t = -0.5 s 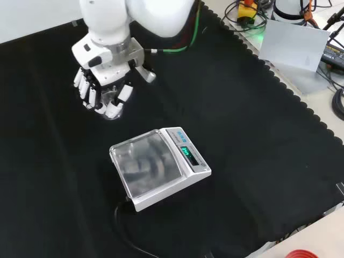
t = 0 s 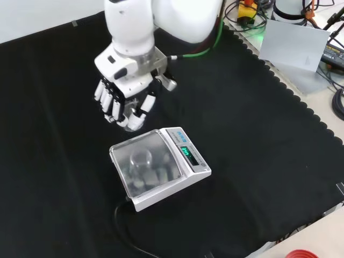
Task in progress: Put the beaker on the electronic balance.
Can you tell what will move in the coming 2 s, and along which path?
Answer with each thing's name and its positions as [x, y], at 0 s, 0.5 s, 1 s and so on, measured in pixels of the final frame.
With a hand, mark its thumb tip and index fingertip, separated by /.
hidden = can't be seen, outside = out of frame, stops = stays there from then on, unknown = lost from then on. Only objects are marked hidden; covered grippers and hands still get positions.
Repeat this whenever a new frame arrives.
clear glass beaker: [132, 116] [149, 141] [158, 157] [153, 159] [150, 160]
white robot hand: [131, 126]/[124, 124] [151, 149]/[143, 147] [161, 164]/[153, 163] [155, 167]/[147, 166] [152, 168]/[144, 168]

